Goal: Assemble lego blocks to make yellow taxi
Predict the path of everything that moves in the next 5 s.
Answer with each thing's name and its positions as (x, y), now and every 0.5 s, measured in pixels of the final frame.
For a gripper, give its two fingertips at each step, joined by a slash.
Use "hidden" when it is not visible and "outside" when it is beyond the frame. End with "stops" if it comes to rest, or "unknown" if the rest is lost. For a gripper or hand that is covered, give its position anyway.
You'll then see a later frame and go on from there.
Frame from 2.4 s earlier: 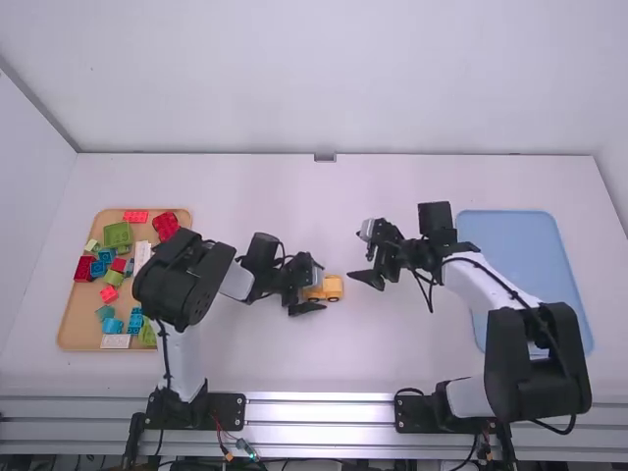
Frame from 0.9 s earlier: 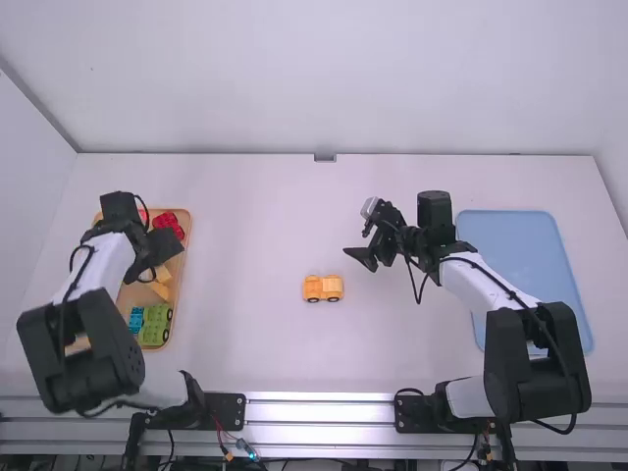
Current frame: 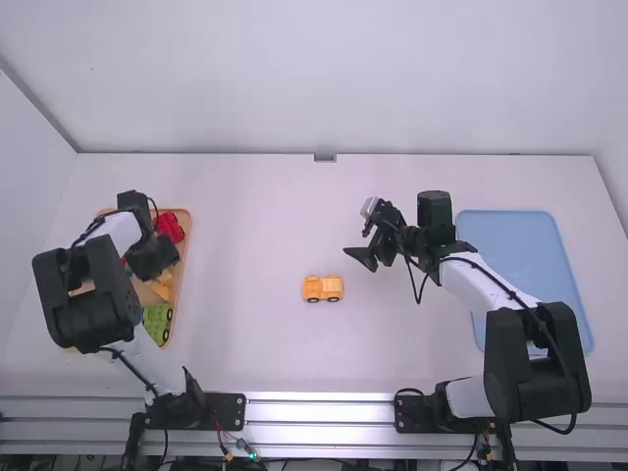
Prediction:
small yellow lego brick: (162, 275) (162, 275) (163, 274) (170, 267) (209, 264) (262, 279) hidden hidden hidden (275, 287) (275, 287)
robot's left gripper: (155, 275)/(172, 265) (155, 282)/(175, 270) (162, 279)/(170, 274) (159, 273)/(167, 266) (209, 268)/(215, 258) (263, 288)/(265, 277) (275, 290)/(276, 280) (276, 306)/(278, 269) (262, 299)/(271, 261) (205, 243)/(245, 231) (253, 236)/(269, 271)

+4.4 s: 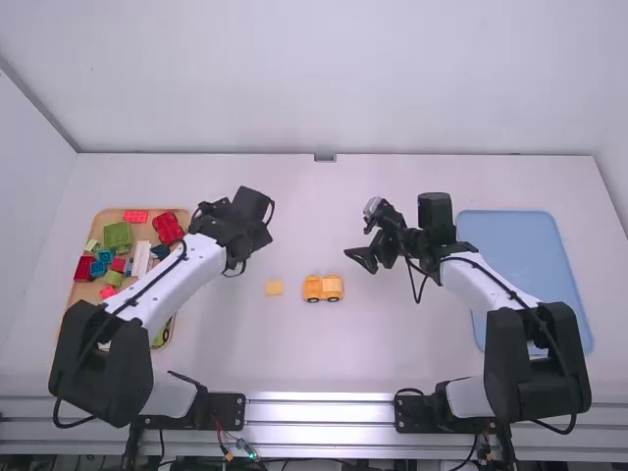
small yellow lego brick: (275, 287) (275, 287) (275, 287) (275, 287) (275, 287) (276, 285) (276, 278) (288, 274) (306, 282) (312, 284) (315, 284)
robot's left gripper: (214, 250)/(252, 232) (240, 227)/(265, 257) (278, 253)/(282, 291) (281, 271)/(281, 299) (277, 278)/(277, 301) (277, 279)/(278, 295) (276, 278)/(278, 288) (289, 272)/(290, 283) (306, 280)/(306, 292) (313, 280)/(313, 291) (314, 280)/(314, 290)
robot's right gripper: (346, 251)/(364, 219) (347, 250)/(365, 219) (346, 246)/(365, 214) (346, 248)/(365, 216) (346, 246)/(365, 214) (346, 246)/(365, 214) (346, 247)/(365, 215) (334, 289)/(340, 252) (323, 305)/(324, 268) (323, 302)/(324, 271) (323, 298)/(323, 277)

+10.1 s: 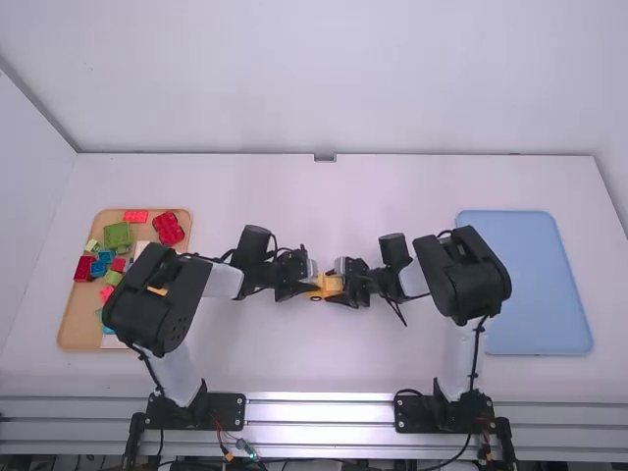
robot's left gripper: (318, 275)/(319, 287) (319, 275)/(320, 288) (319, 274)/(320, 289) (318, 270)/(320, 294) (318, 271)/(320, 291) (320, 275)/(321, 286) (319, 276)/(320, 288) (320, 279)/(320, 290) (320, 271)/(321, 298) (323, 262)/(325, 284) (320, 283)/(320, 283)

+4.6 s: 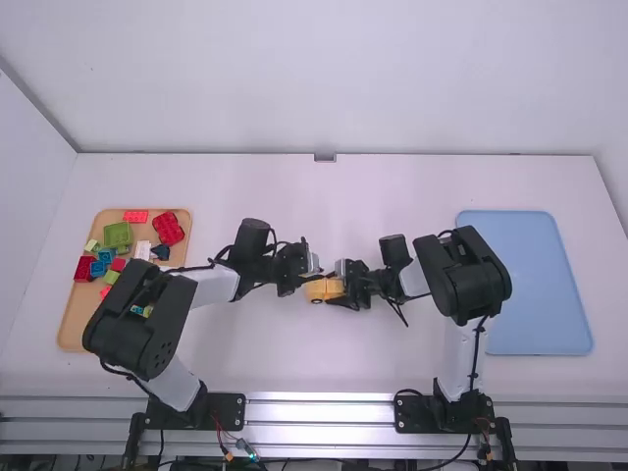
robot's left gripper: (323, 271)/(323, 276) (320, 284)/(320, 284) (323, 286)/(323, 286) (321, 282)/(321, 282) (294, 236)/(307, 273) (200, 225)/(238, 229) (128, 286)/(160, 257) (142, 289)/(171, 260) (138, 296)/(164, 263) (139, 302)/(163, 272) (152, 291)/(168, 269)
robot's right gripper: (327, 300)/(327, 278) (327, 300)/(327, 278) (327, 299)/(327, 278) (327, 298)/(328, 276) (327, 299)/(328, 274) (335, 301)/(342, 267) (346, 277)/(359, 238) (345, 277)/(359, 238) (341, 282)/(353, 242) (340, 276)/(354, 237) (339, 273)/(353, 234)

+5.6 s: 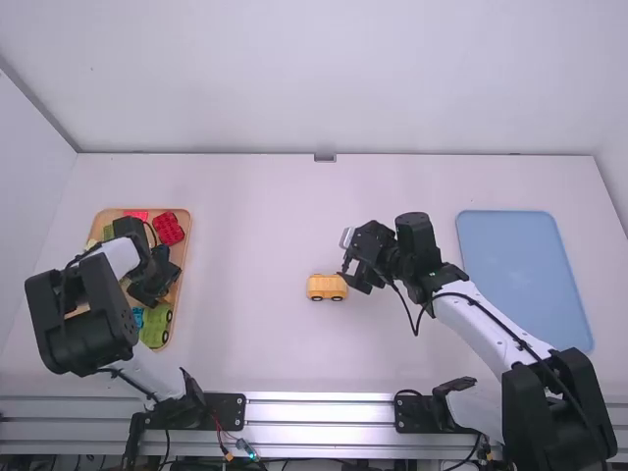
sloped yellow lego brick: (160, 293) (161, 293) (161, 293) (161, 293) hidden hidden (303, 221) (313, 223) (317, 224) (323, 225) (353, 230)
robot's left gripper: (158, 301)/(174, 281) (161, 301)/(172, 287) (162, 301)/(171, 290) (165, 300)/(170, 293) (153, 279)/(158, 272) (242, 218)/(250, 218) (298, 227)/(305, 231) (312, 228)/(318, 232) (317, 230)/(323, 235) (314, 228)/(325, 236) (291, 223)/(326, 243)
robot's right gripper: (339, 271)/(353, 232) (338, 271)/(353, 231) (338, 271)/(352, 232) (337, 272)/(352, 232) (328, 249)/(350, 214) (336, 227)/(358, 204) (321, 227)/(332, 210) (308, 228)/(322, 217) (310, 223)/(319, 217) (311, 222)/(316, 218) (349, 219)/(357, 218)

